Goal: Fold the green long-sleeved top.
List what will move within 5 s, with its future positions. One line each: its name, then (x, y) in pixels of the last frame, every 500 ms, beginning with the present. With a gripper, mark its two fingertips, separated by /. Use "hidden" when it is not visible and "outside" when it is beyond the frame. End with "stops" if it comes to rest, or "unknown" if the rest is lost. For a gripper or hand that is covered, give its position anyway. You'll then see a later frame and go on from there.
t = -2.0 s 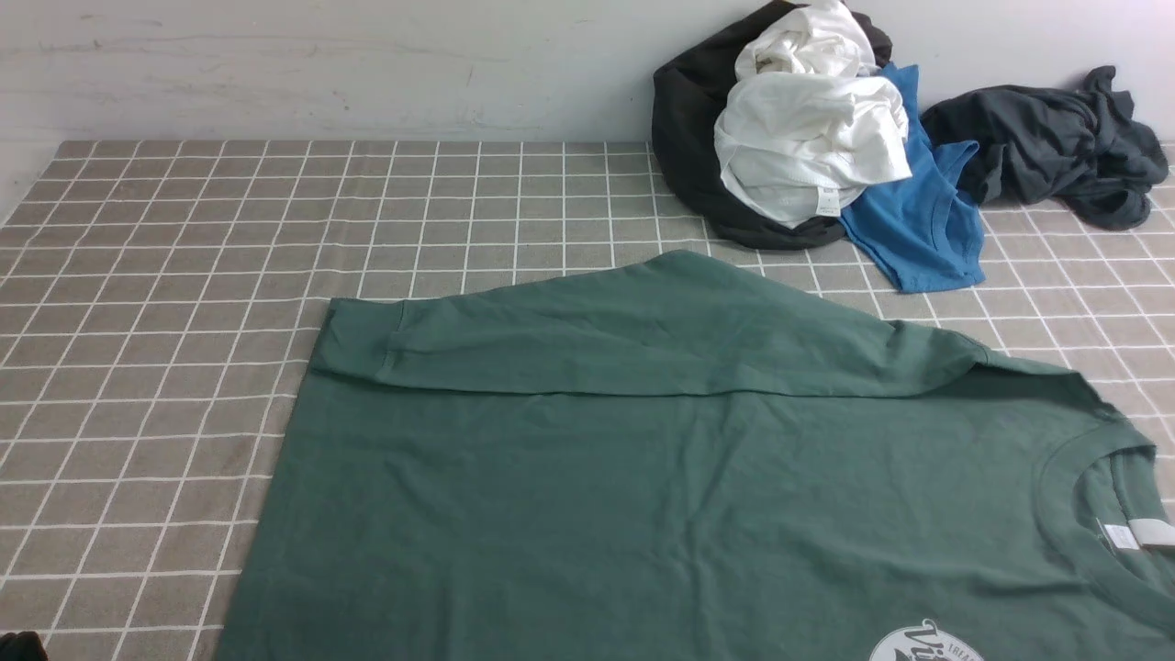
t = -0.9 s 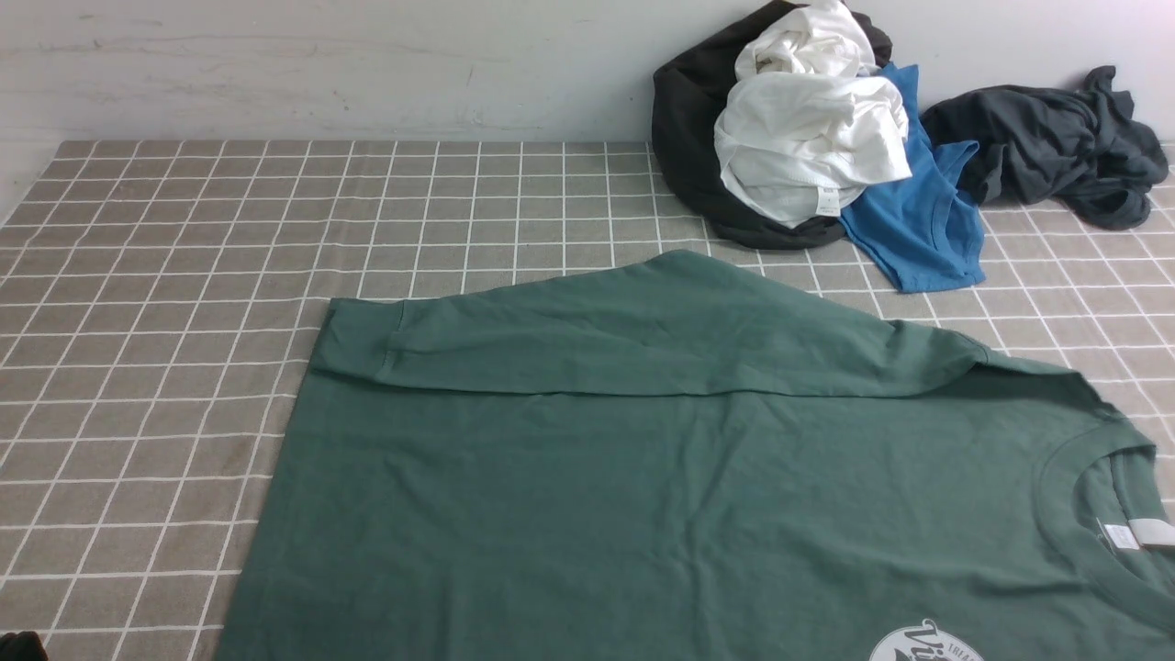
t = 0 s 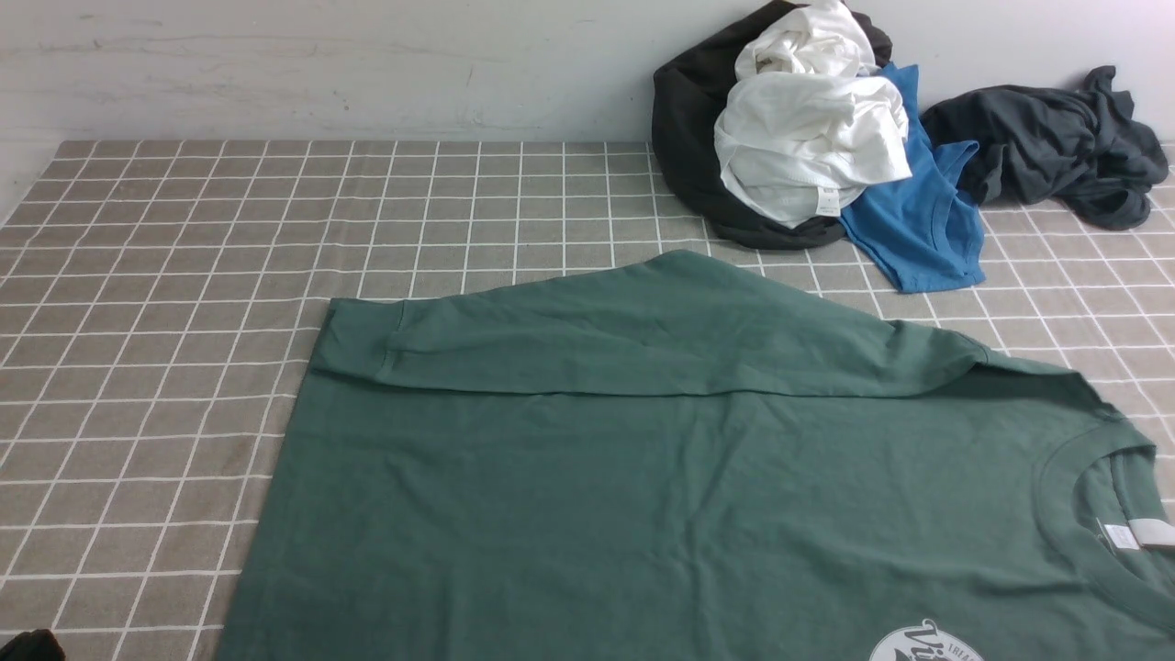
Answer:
robot's left gripper: outside (123, 631)/(123, 631) (82, 584)/(82, 584) outside outside outside (311, 468)/(315, 473) (331, 480)/(351, 495) (315, 341)/(381, 356) (341, 357)/(400, 368) (339, 361)/(398, 372)
robot's right gripper: outside outside outside outside outside outside outside outside (987, 477)/(987, 477) (983, 489)/(983, 489) (983, 489)/(983, 489)

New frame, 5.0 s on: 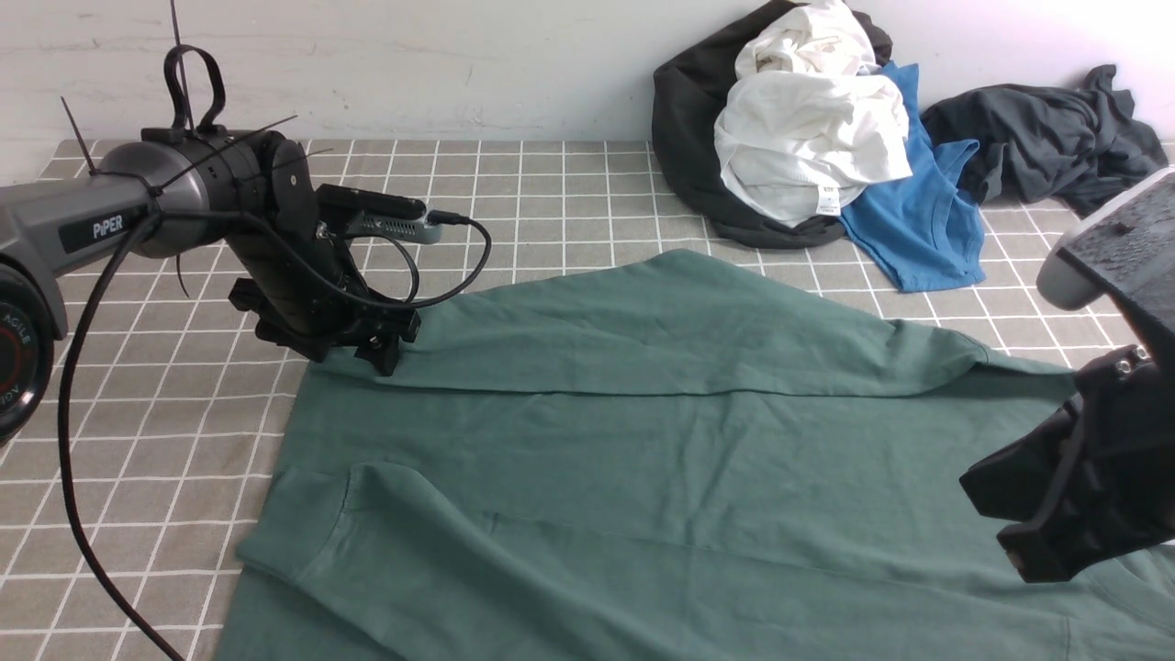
green long-sleeved top: (683, 492) (683, 492) (677, 497) (671, 501) (668, 503) stops
robot's left gripper: (339, 361)/(398, 372) (360, 364)/(369, 366) (344, 346)/(351, 348) (259, 578)/(268, 579) outside outside outside outside outside outside outside
robot's right gripper: (983, 489)/(983, 489) (983, 489)/(983, 489) (1002, 480)/(1002, 480) (1012, 497)/(1012, 497) (991, 579)/(993, 577) outside outside outside outside outside outside

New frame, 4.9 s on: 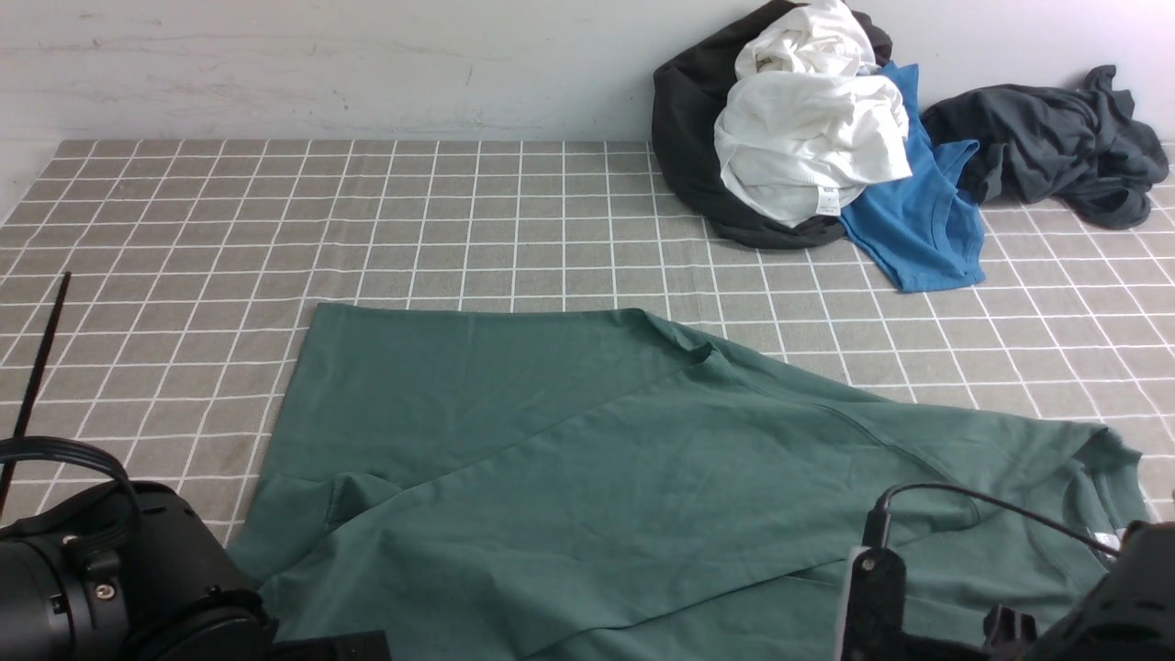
green long-sleeved top: (661, 507) (661, 507) (661, 507) (661, 507) (661, 507) (638, 467) (642, 441) (652, 419) stops
robot's left gripper: outside outside outside outside outside (251, 434)/(253, 437) (300, 290)/(302, 292) (332, 282)/(343, 297) (293, 285)/(335, 309) (339, 352)/(339, 352) (355, 374)/(355, 374)
robot's right gripper: outside outside outside outside outside (932, 458)/(933, 455) (841, 325)/(842, 323) (805, 350)/(814, 338) (789, 317)/(826, 296) (653, 335)/(688, 315) (706, 257)/(745, 246)

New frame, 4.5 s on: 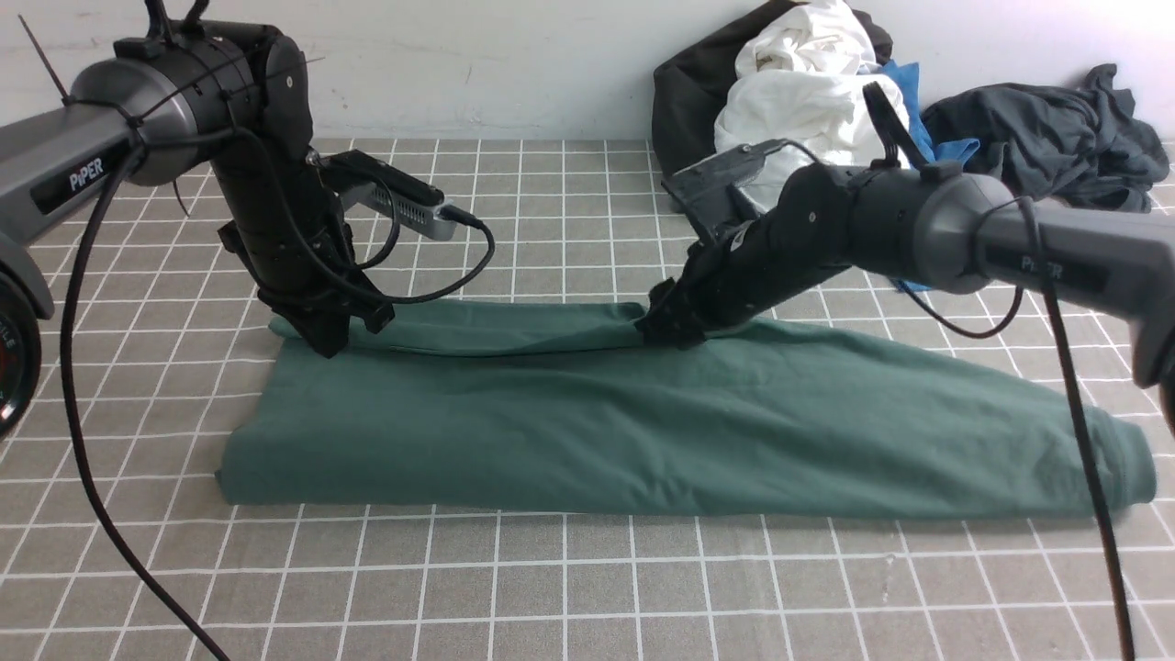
green long-sleeved top: (652, 417) (650, 414) (648, 412) (646, 409) (646, 409) (646, 409) (646, 409) (702, 398) (772, 385) (686, 392) (621, 411)
robot's left gripper: (339, 352)/(339, 352) (355, 374)/(355, 374) (368, 383)/(368, 383) (367, 387)/(367, 387) (306, 267)/(306, 267) (244, 384)/(244, 384) (256, 404)/(256, 404) (254, 426)/(254, 426) (192, 397)/(192, 397) (144, 398)/(144, 398) (156, 431)/(156, 431)
robot's right gripper: (653, 335)/(688, 315) (706, 257)/(745, 246) (642, 379)/(670, 360) (669, 277)/(696, 273) (831, 186)/(861, 172) (1065, 321)/(1110, 311) (1099, 450)/outside (1040, 468)/(1098, 475) outside (811, 161)/(815, 159) (475, 338)/(481, 335)

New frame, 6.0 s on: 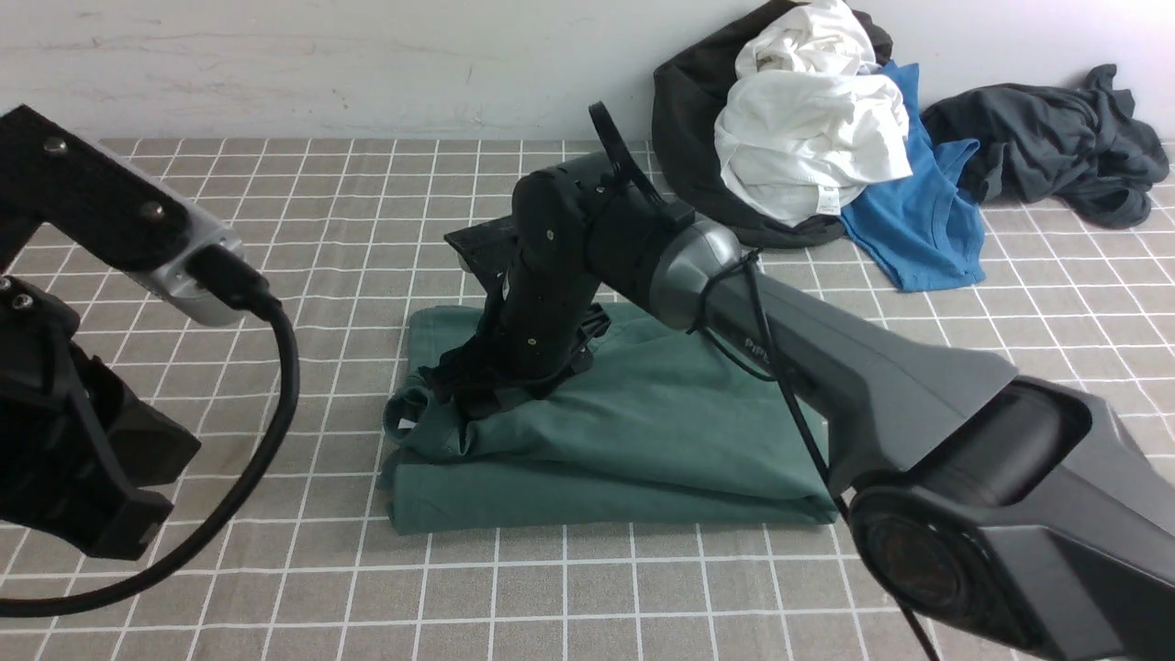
robot's left gripper: (175, 461)/(175, 461) (1, 467)/(2, 467) outside outside outside outside outside outside outside outside outside
robot's right gripper: (463, 428)/(521, 400) (438, 198)/(510, 168) (628, 267)/(644, 254) (992, 293)/(992, 293) outside outside outside outside outside stops

